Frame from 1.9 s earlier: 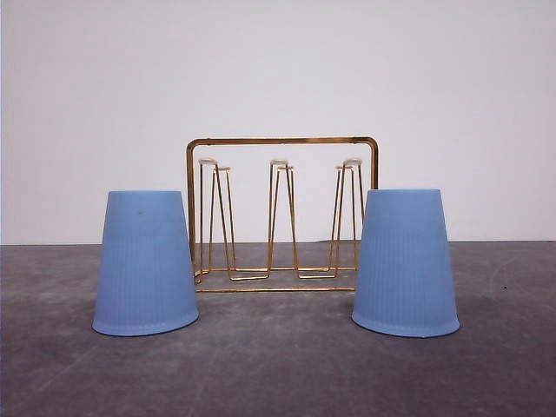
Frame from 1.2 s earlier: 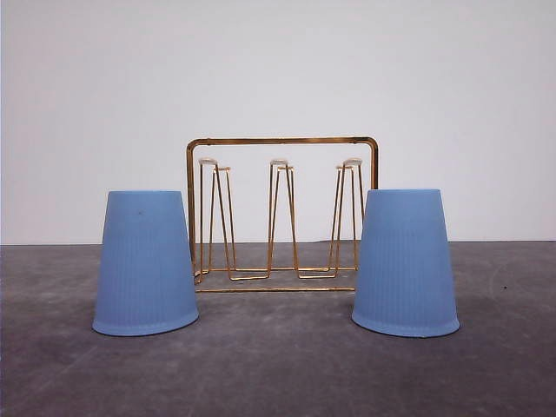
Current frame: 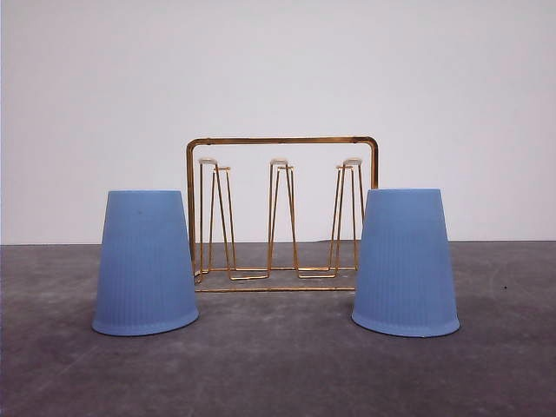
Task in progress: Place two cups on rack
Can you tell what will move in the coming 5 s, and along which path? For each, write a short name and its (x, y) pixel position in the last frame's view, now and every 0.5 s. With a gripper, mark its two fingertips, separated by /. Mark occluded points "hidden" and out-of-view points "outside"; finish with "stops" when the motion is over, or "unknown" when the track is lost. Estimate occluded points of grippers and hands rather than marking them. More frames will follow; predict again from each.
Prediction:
blue ribbed cup: (145, 262) (145, 262) (145, 262) (145, 262) (145, 262) (144, 262) (154, 203) (183, 91) (186, 142) (195, 174) (205, 207)
robot's left gripper: outside outside outside outside/(52, 98) (139, 198)/(189, 178) (155, 245)/(201, 232) (154, 222)/(181, 214) (188, 55)/(211, 45) (200, 135)/(223, 130) (203, 155)/(237, 149) (191, 146)/(226, 140)
robot's right gripper: outside outside (541, 118)/(548, 120) (514, 112)/outside (513, 111)/outside (513, 111)/outside (513, 111)/outside (513, 111)/outside (513, 111)/outside (513, 111)/outside (493, 102)/(552, 123)

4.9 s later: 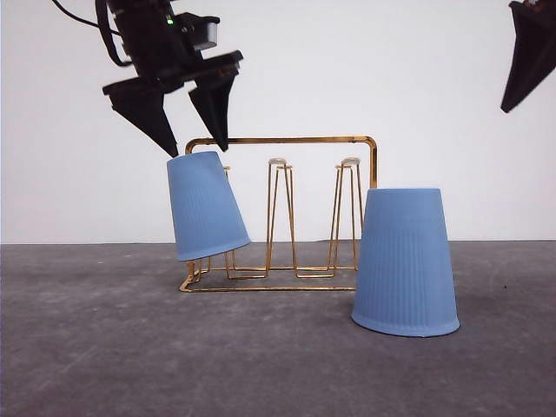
blue ribbed cup: (405, 263) (405, 263) (405, 263) (405, 260) (378, 160) (366, 150) (359, 167) (352, 193) (349, 205) stops
robot's left gripper: (196, 158)/(230, 152) (133, 30)/(170, 19) (23, 47)/(69, 37) outside/(43, 128) (5, 131)/(55, 123) (12, 128)/(61, 120) (13, 128)/(62, 119) (15, 127)/(64, 118) (8, 125)/(57, 118) outside outside
robot's right gripper: (508, 109)/outside (401, 82)/(452, 111) (353, 177)/(406, 197) (358, 231)/(390, 241) (342, 164)/(370, 175) (328, 37)/(354, 50) (322, 130)/(346, 135) (309, 156)/(351, 162) (321, 134)/(368, 142) (453, 85)/(505, 91) outside

